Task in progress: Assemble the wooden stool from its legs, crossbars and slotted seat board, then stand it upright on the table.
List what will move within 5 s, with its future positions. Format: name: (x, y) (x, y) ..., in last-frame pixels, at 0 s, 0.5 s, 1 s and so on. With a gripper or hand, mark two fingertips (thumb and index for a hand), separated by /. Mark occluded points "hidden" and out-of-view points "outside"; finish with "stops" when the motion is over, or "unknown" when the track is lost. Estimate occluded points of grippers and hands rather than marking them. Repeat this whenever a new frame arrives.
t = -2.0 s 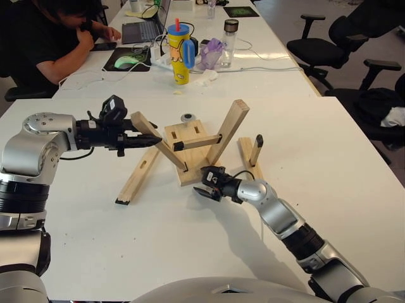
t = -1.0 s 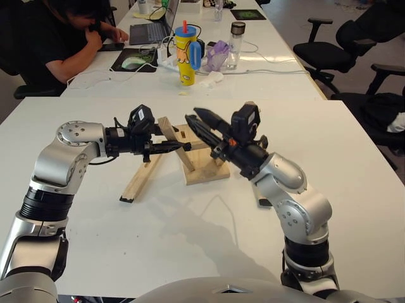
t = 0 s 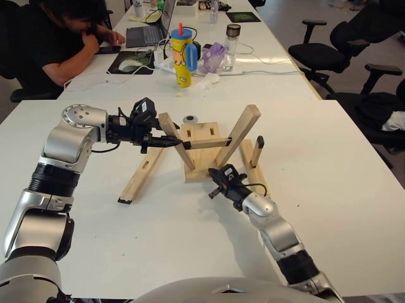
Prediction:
slotted wooden seat board: (202, 152) (200, 149) (199, 149) (196, 148) (194, 148) (192, 148) (191, 148) (187, 149) (183, 150) (178, 156) (173, 166)
plain wooden leg: (177, 140) (174, 137) (173, 136) (171, 137) (169, 138) (165, 138) (160, 138) (154, 137) (145, 136) (134, 134) (121, 133)
wooden leg with crossbar: (229, 138) (227, 135) (225, 134) (223, 132) (221, 130) (217, 132) (214, 133) (207, 136) (198, 140) (180, 148) (155, 160)
plain wooden leg: (141, 173) (140, 173) (140, 173) (140, 173) (140, 173) (140, 173) (140, 173) (139, 173) (138, 173) (134, 171) (127, 167)
left gripper: (183, 141)/(180, 128) (175, 110)/(164, 98) (165, 0)/(139, 0) (167, 13)/(133, 12) (183, 71)/(155, 65) (161, 91)/(142, 88) (140, 111)/(129, 111) (117, 110)/(109, 111) (94, 96)/(86, 96) (104, 126)/(99, 125) (138, 186)/(135, 182)
right gripper: (208, 170)/(212, 168) (200, 168)/(204, 165) (198, 167)/(203, 164) (196, 165)/(201, 162) (199, 160)/(204, 157) (221, 142)/(225, 139) (244, 124)/(247, 121) (243, 120)/(246, 118) (226, 125)/(230, 123) (199, 135)/(203, 133) (165, 148)/(167, 144)
hand on the left: (83, 32)/(89, 35) (78, 31)/(85, 34) (78, 31)/(84, 33) (76, 31)/(83, 33) (78, 30)/(84, 33) (78, 30)/(84, 32) (78, 29)/(85, 32) (83, 33)/(89, 37) (91, 41)/(96, 45) (94, 44)/(99, 49) (94, 44)/(99, 49)

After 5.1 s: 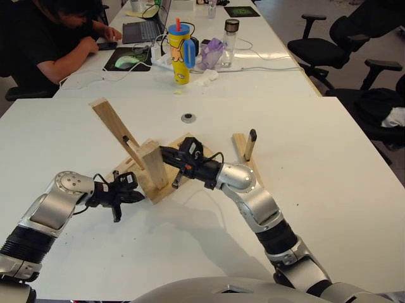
slotted wooden seat board: (172, 168) (183, 173) (188, 180) (191, 177) (195, 169) stops
plain wooden leg: (118, 133) (139, 128) (150, 127) (161, 121) (173, 112) stops
wooden leg with crossbar: (151, 162) (147, 163) (138, 165) (170, 144) (218, 115) stops
wooden leg with crossbar: (249, 160) (249, 160) (249, 160) (249, 160) (249, 160) (249, 160) (249, 160) (249, 160) (270, 119) (256, 51) (236, 77)
left gripper: (145, 198)/(142, 194) (138, 189)/(135, 185) (149, 197)/(146, 193) (166, 186)/(163, 182) (175, 161)/(172, 157) (176, 162)/(170, 155) (177, 163)/(168, 153) (178, 165)/(167, 152) (188, 152)/(177, 140) (186, 102)/(176, 94) (186, 101)/(181, 94)
right gripper: (158, 151)/(160, 146) (199, 164)/(201, 161) (214, 178)/(216, 174) (203, 186)/(204, 182) (192, 189)/(195, 185) (210, 185)/(217, 181) (228, 181)/(239, 176) (242, 177)/(256, 173) (258, 137)/(273, 137) (234, 95)/(251, 95) (226, 123)/(240, 118)
hand on the left: (94, 44)/(99, 49) (92, 44)/(97, 50) (93, 45)/(98, 51) (95, 46)/(100, 52) (95, 46)/(100, 52) (95, 45)/(100, 51) (95, 45)/(100, 50) (96, 44)/(101, 50) (96, 44)/(101, 49) (99, 43)/(104, 48) (101, 42)/(107, 46)

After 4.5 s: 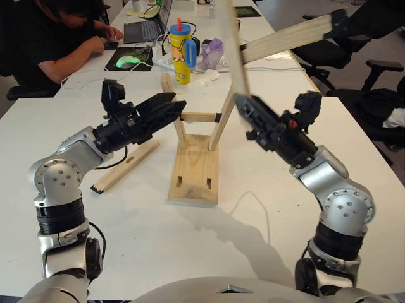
slotted wooden seat board: (195, 169) (195, 169) (195, 169) (195, 169) (195, 169) (197, 166) (203, 159) stops
wooden leg with crossbar: (219, 114) (219, 114) (219, 114) (219, 114) (219, 114) (218, 112) (216, 104) (215, 102) stops
wooden leg with crossbar: (256, 51) (236, 77) (216, 104) (196, 119) (152, 113) (147, 110) (159, 129) (172, 140) (181, 143) (184, 145) (187, 149)
left gripper: (186, 102)/(176, 94) (186, 101)/(181, 94) (186, 99)/(185, 94) (176, 105)/(177, 99) (138, 104)/(136, 99) (134, 103)/(131, 96) (152, 125)/(147, 116) (168, 138)/(162, 127) (179, 143)/(174, 130) (175, 150)/(169, 134) (160, 159)/(148, 141)
right gripper: (234, 95)/(251, 95) (226, 123)/(240, 118) (219, 152)/(229, 140) (213, 169)/(223, 153) (207, 185)/(215, 163) (209, 205)/(213, 180) (224, 188)/(229, 165) (220, 179)/(230, 163) (208, 178)/(220, 167) (207, 183)/(219, 171) (205, 184)/(217, 171)

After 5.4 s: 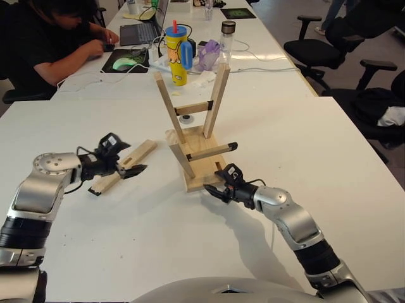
slotted wooden seat board: (200, 158) (196, 158) (199, 157) (199, 157) (199, 157) (199, 157) (199, 157) (199, 157) (199, 157) (196, 158) (190, 162)
wooden leg with crossbar: (190, 153) (177, 153) (179, 152) (179, 152) (179, 152) (179, 152) (179, 152) (179, 152) (179, 152) (173, 153) (159, 153)
plain wooden leg: (123, 167) (125, 167) (128, 167) (123, 112) (154, 32) (212, 89) (265, 144) (263, 150) (277, 135) (273, 137) (240, 142)
left gripper: (147, 166)/(131, 146) (125, 181)/(108, 163) (124, 184)/(113, 175) (121, 134)/(108, 129) (161, 40)/(144, 33) (195, 114)/(182, 101) (228, 184)/(217, 167) (224, 186)/(218, 170) (216, 195)/(206, 176) (201, 198)/(196, 180) (188, 202)/(185, 183)
right gripper: (203, 185)/(215, 172) (185, 187)/(198, 175) (197, 189)/(209, 179) (241, 171)/(256, 164) (265, 134)/(268, 124) (276, 130)/(272, 122) (286, 126)/(273, 120) (279, 131)/(271, 126) (285, 122)/(287, 114) (278, 126)/(282, 117) (244, 133)/(247, 121)
hand on the left: (99, 45)/(104, 49) (100, 45)/(106, 47) (103, 44)/(108, 45) (99, 44)/(104, 49) (101, 42)/(107, 44) (101, 42)/(107, 45) (101, 42)/(107, 45) (101, 42)/(107, 45) (103, 42)/(109, 44) (109, 38)/(115, 42) (97, 27)/(104, 29)

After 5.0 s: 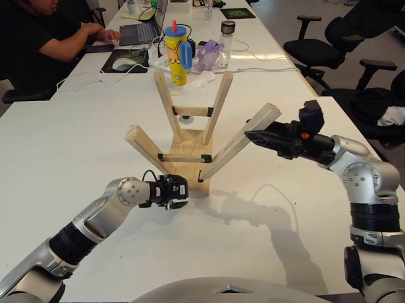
slotted wooden seat board: (190, 162) (190, 162) (190, 163) (187, 163) (184, 164) (184, 163) (184, 162) (183, 160) (185, 158) (187, 154) (192, 149)
plain wooden leg: (168, 105) (169, 106) (169, 107) (166, 109) (164, 110) (166, 109) (166, 108) (166, 106) (168, 103) (169, 99) (168, 96)
wooden leg with crossbar: (211, 109) (211, 110) (211, 111) (208, 112) (205, 113) (206, 113) (207, 112) (206, 111) (208, 109) (209, 104) (209, 97)
wooden leg with crossbar: (159, 153) (160, 154) (161, 154) (157, 154) (154, 153) (154, 151) (154, 150) (154, 148) (156, 145) (158, 141) (167, 139)
plain wooden leg: (240, 142) (231, 148) (222, 153) (214, 155) (209, 155) (209, 155) (208, 154) (206, 152) (207, 149) (210, 144) (222, 136)
left gripper: (188, 202)/(185, 183) (189, 202)/(186, 183) (190, 203)/(187, 184) (189, 202)/(184, 184) (195, 204)/(189, 185) (197, 161)/(183, 137) (191, 116)/(169, 87) (194, 136)/(173, 108) (167, 99)/(134, 76) (125, 63)/(83, 48) (114, 110)/(85, 104)
right gripper: (244, 133)/(247, 121) (231, 143)/(234, 129) (218, 154)/(221, 138) (208, 157)/(211, 141) (203, 157)/(207, 140) (202, 156)/(207, 140) (202, 155)/(207, 139) (200, 153)/(206, 137) (200, 150)/(209, 134) (203, 145)/(215, 128) (227, 118)/(238, 104)
hand on the left: (97, 27)/(104, 29) (96, 26)/(103, 30) (95, 25)/(102, 30) (91, 27)/(97, 31) (88, 29)/(94, 32) (90, 29)/(97, 32) (92, 29)/(98, 32) (91, 29)/(98, 32) (93, 27)/(100, 30) (93, 25)/(99, 27) (89, 22)/(95, 24)
hand on the right: (111, 42)/(120, 38) (112, 44)/(121, 40) (112, 45)/(121, 42) (111, 48)/(120, 45) (110, 50)/(119, 47) (113, 49)/(122, 46) (114, 50)/(123, 47) (114, 50)/(123, 47) (116, 48)/(125, 45) (117, 45)/(126, 42) (115, 41)/(124, 38)

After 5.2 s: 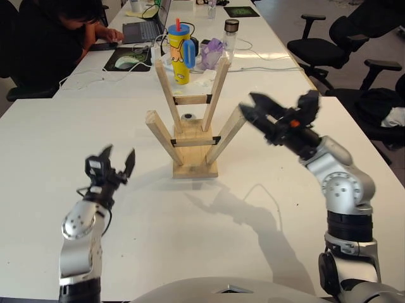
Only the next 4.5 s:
slotted wooden seat board: (194, 148) (194, 148) (194, 147) (193, 147) (191, 149) (188, 151) (186, 153) (199, 163) (204, 168) (204, 169)
plain wooden leg: (168, 96) (168, 96) (168, 96) (168, 95) (168, 95) (169, 96) (169, 96) (166, 113) (167, 118) (167, 119)
wooden leg with crossbar: (209, 96) (209, 96) (209, 96) (209, 95) (209, 97) (210, 99) (211, 101) (229, 116) (235, 121) (235, 122)
wooden leg with crossbar: (172, 139) (172, 139) (172, 139) (171, 138) (165, 138) (159, 139) (152, 139) (159, 149) (161, 153) (161, 155)
plain wooden leg: (227, 134) (227, 134) (226, 135) (225, 135) (219, 138) (211, 143) (204, 147) (240, 152) (250, 156) (250, 157)
left gripper: (134, 148)/(113, 145) (200, 174)/(194, 169) (197, 171)/(191, 167) (194, 168)/(187, 165) (184, 174)/(179, 171) (173, 183)/(168, 180) (161, 191)/(158, 188) (161, 173)/(158, 170) (146, 175)/(142, 172) (154, 185)/(150, 182)
right gripper: (239, 104)/(249, 93) (262, 64)/(271, 62) (263, 47)/(272, 48) (264, 31)/(273, 33) (246, 53)/(253, 54) (224, 83)/(229, 83) (201, 114)/(205, 112) (177, 146)/(181, 143) (213, 196)/(216, 193) (247, 189)/(250, 186)

